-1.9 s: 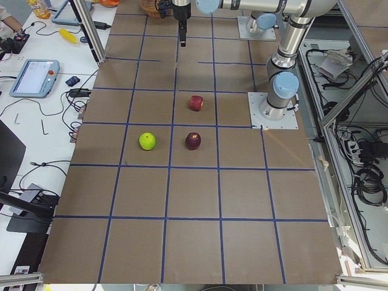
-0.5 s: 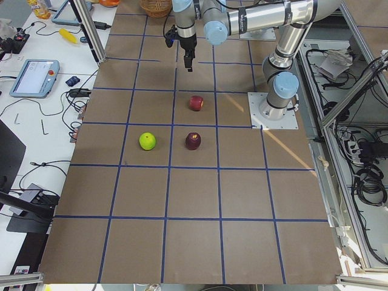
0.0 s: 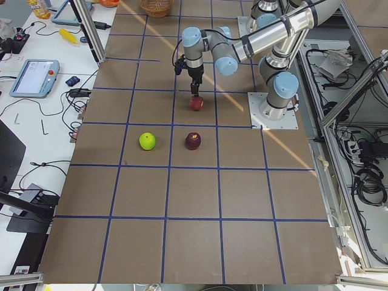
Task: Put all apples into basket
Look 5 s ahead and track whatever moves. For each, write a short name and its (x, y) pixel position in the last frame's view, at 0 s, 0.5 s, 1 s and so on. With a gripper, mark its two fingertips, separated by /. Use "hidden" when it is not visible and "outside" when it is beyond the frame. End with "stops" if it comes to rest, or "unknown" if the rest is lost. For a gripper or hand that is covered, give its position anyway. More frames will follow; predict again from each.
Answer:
red apple: (196, 103) (195, 102) (194, 101) (191, 92) (184, 66) (182, 59) (181, 55) (179, 57) hidden hidden (179, 57)
robot's left gripper: (197, 97)/(200, 85) (198, 107)/(201, 95) (196, 109)/(199, 97) (193, 101)/(194, 91) (186, 69)/(185, 60) (185, 60)/(184, 50) (181, 59)/(181, 49) (179, 57)/(179, 45) (186, 80)/(186, 68) (188, 125)/(190, 111) (189, 143)/(194, 129)
robot's right gripper: outside outside outside outside outside outside (176, 2)/outside (175, 5)/outside (171, 25)/(174, 18) (169, 47)/(172, 39) (173, 56)/(175, 48)

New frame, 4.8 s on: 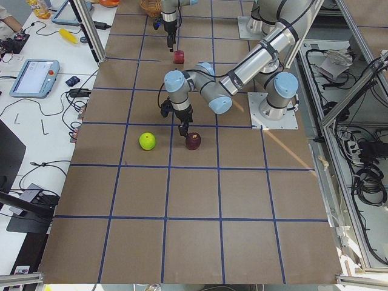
red apple: (179, 57) (179, 57) (179, 57) (175, 43) hidden hidden hidden hidden hidden hidden hidden
dark red apple: (193, 141) (193, 141) (193, 141) (190, 123) (185, 92) (180, 58) stops
robot's left gripper: (187, 137)/(191, 123) (193, 147)/(196, 132) (193, 149)/(196, 135) (190, 136)/(193, 124) (183, 96)/(184, 85) (179, 63)/(179, 54) (180, 61)/(181, 52) (179, 62)/(181, 52) (174, 59)/(175, 48) (164, 76)/(166, 63) (152, 107)/(157, 93)
robot's right gripper: (171, 53)/(174, 45) (176, 59)/(178, 51) (178, 64)/(180, 56) (173, 56)/(174, 50) (165, 18)/(168, 12) outside outside outside outside outside outside

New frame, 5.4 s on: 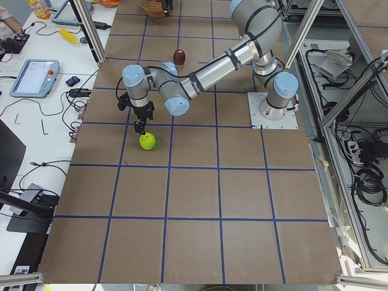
green apple: (147, 141) (148, 141) (148, 140) (152, 116) (157, 87) (166, 72) (175, 63) (181, 58) stops
robot's left gripper: (144, 134)/(151, 120) (142, 145)/(149, 131) (143, 147)/(150, 134) (144, 133)/(151, 121) (153, 95)/(157, 84) (166, 74)/(166, 65) (176, 66)/(175, 57) (180, 63)/(179, 52) (182, 52)/(182, 42) (194, 44)/(193, 33) (191, 46)/(193, 33)
robot's right gripper: (167, 17)/(171, 10) (170, 45)/(175, 38) (174, 55)/(179, 47) (177, 61)/(181, 53) (177, 62)/(181, 56) (172, 46)/(176, 40) (166, 11)/(169, 4) outside outside (159, 2)/outside (160, 3)/outside

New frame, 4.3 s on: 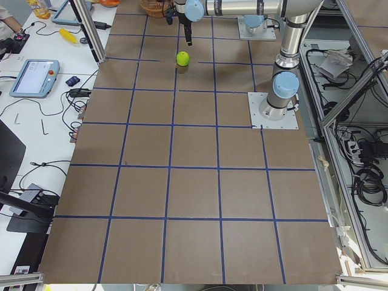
robot's right gripper: (159, 1)/outside (159, 3)/outside outside (162, 0)/outside (169, 28)/(171, 20) (175, 51)/(178, 44) (180, 63)/(183, 56) (181, 66)/(184, 59) (172, 56)/(176, 49) (158, 19)/(163, 13) (158, 1)/outside

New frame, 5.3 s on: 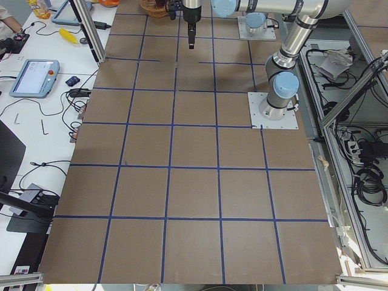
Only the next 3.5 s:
robot's right gripper: outside (159, 3)/outside (159, 7)/(160, 1) (159, 4)/outside outside (185, 1)/outside outside outside

